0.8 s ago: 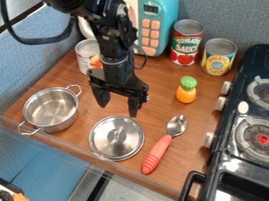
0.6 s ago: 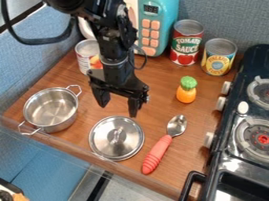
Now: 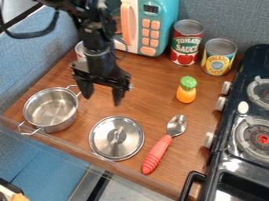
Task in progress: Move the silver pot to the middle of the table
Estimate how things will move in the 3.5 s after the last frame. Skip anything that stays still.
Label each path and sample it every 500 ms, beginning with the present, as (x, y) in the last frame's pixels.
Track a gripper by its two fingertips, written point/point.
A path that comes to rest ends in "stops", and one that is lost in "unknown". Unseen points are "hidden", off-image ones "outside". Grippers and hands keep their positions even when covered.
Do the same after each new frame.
silver pot: (51, 110) (51, 110) (51, 110) (55, 109) (72, 105) (109, 87) (133, 78) (138, 81)
black robot gripper: (87, 99)/(117, 106) (72, 105)/(100, 112) (68, 114)/(92, 120) (72, 115)/(86, 118) (90, 105)/(95, 107) (126, 87)/(131, 89) (150, 79)/(157, 81) (155, 86)/(168, 89)

